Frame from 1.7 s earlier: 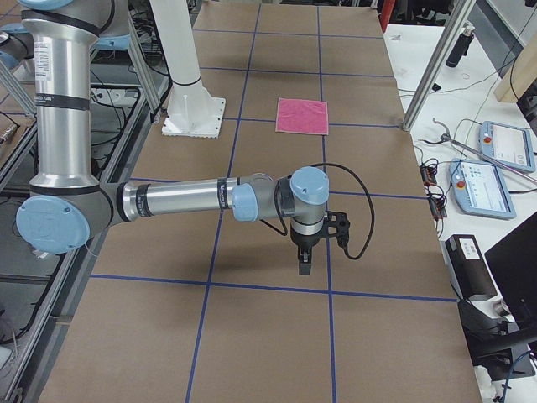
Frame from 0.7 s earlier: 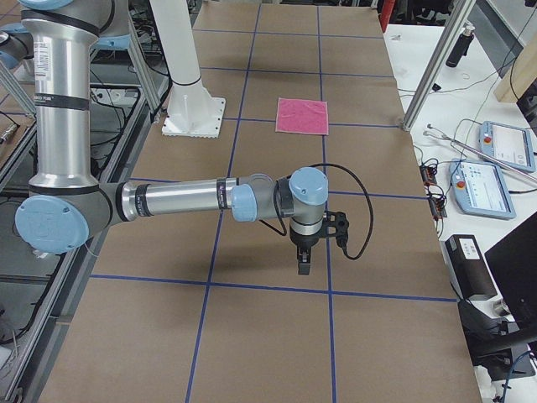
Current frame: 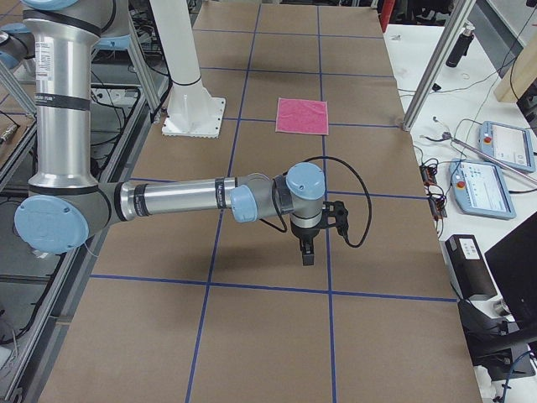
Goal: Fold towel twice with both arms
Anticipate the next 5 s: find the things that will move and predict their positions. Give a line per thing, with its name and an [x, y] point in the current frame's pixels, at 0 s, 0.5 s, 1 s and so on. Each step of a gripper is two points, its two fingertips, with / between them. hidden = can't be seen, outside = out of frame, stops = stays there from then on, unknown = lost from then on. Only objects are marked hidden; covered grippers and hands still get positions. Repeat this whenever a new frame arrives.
robot's left gripper: outside/[294, 3] [298, 10]/[299, 15] [296, 28]/[299, 33] [295, 46]/[300, 52] stops
robot's right gripper: [304, 234]/[307, 261] [302, 214]/[304, 239] [300, 185]/[297, 208] [302, 153]/[294, 172] [293, 124]/[282, 140] [283, 117]/[275, 129] [280, 121]/[274, 132] stops

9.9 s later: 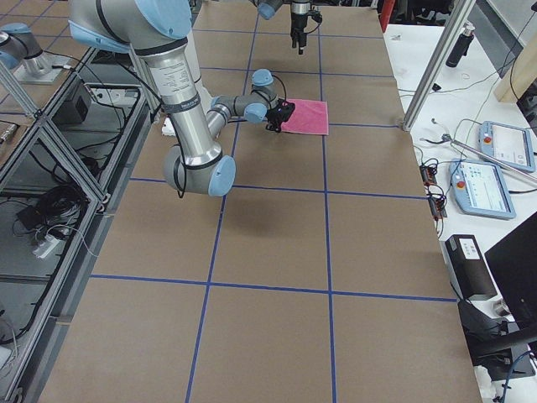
pink and grey towel: [302, 116] [303, 116] [303, 116] [302, 117] [300, 120] [297, 122] [295, 125] stops
robot's left gripper: [294, 49]/[300, 55] [294, 49]/[300, 55] [294, 49]/[300, 55] [295, 50]/[301, 55] [295, 57]/[303, 62] [286, 72]/[295, 78] [276, 82]/[286, 87] [270, 93]/[278, 98] [268, 101]/[276, 106] stops
robot's right gripper: [279, 130]/[279, 132] [279, 129]/[279, 129] [279, 126]/[279, 126] [278, 126]/[278, 126] [277, 128]/[277, 128] [273, 131]/[273, 131] [270, 132]/[270, 132] stops

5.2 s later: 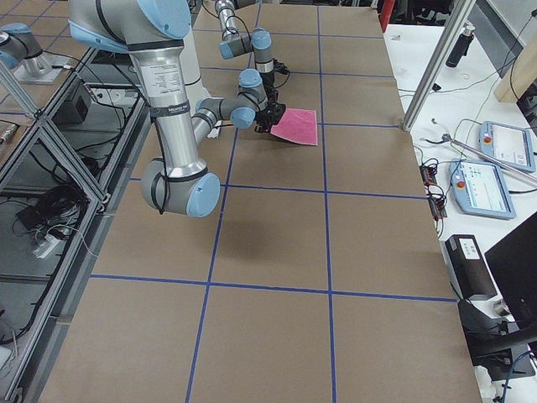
robot's left gripper: [268, 105]/[273, 109] [267, 106]/[271, 109] [268, 107]/[270, 109] [269, 108]/[269, 108] [268, 104]/[268, 104] [267, 100]/[267, 100] [276, 97]/[276, 98] [290, 98]/[290, 98] [300, 100]/[300, 100] [303, 100]/[303, 100] [305, 102]/[306, 102]
robot's right gripper: [269, 132]/[269, 132] [269, 132]/[269, 132] [269, 132]/[269, 132] [269, 132]/[269, 132] [267, 131]/[267, 131] [262, 125]/[262, 125] [274, 124]/[274, 124] [286, 128]/[286, 128] [292, 131]/[292, 131] [298, 132]/[298, 132] [299, 134]/[299, 134]

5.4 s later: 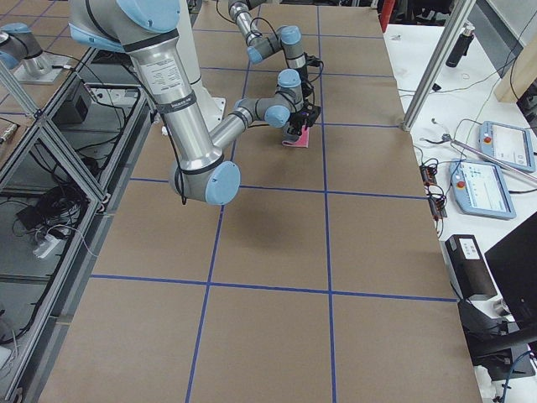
robot's left gripper: [306, 104]/[307, 104] [307, 105]/[308, 105] [306, 105]/[310, 106] [303, 99]/[315, 101] [304, 93]/[317, 94] stops
robot's right gripper: [300, 134]/[300, 134] [300, 135]/[300, 135] [304, 135]/[303, 136] [309, 126]/[302, 138] [303, 125]/[292, 140] [301, 129]/[286, 139] [294, 135]/[281, 143] [292, 140]/[281, 145] [289, 141]/[284, 143] [285, 140]/[284, 140] [278, 134]/[278, 134]

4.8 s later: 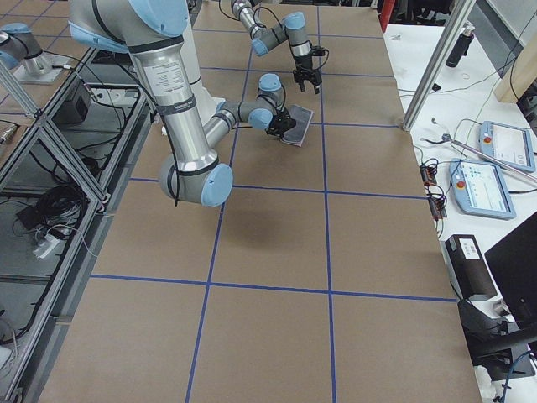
pink and grey towel: [296, 125] [291, 122] [284, 119] [277, 117] stops
robot's left gripper: [304, 92]/[317, 94] [304, 91]/[317, 92] [304, 89]/[317, 90] [304, 88]/[317, 89] [304, 88]/[317, 89] [300, 86]/[313, 87] [277, 91]/[287, 92] [259, 99]/[267, 101] [252, 105]/[258, 107] [251, 110]/[256, 111] [251, 111]/[256, 112]
robot's right gripper: [282, 137]/[281, 137] [270, 127]/[270, 127] [260, 118]/[260, 118] [253, 112]/[253, 113] [255, 110]/[252, 112] [273, 111]/[258, 120] [299, 119]/[283, 130] [306, 125]/[291, 137] stops

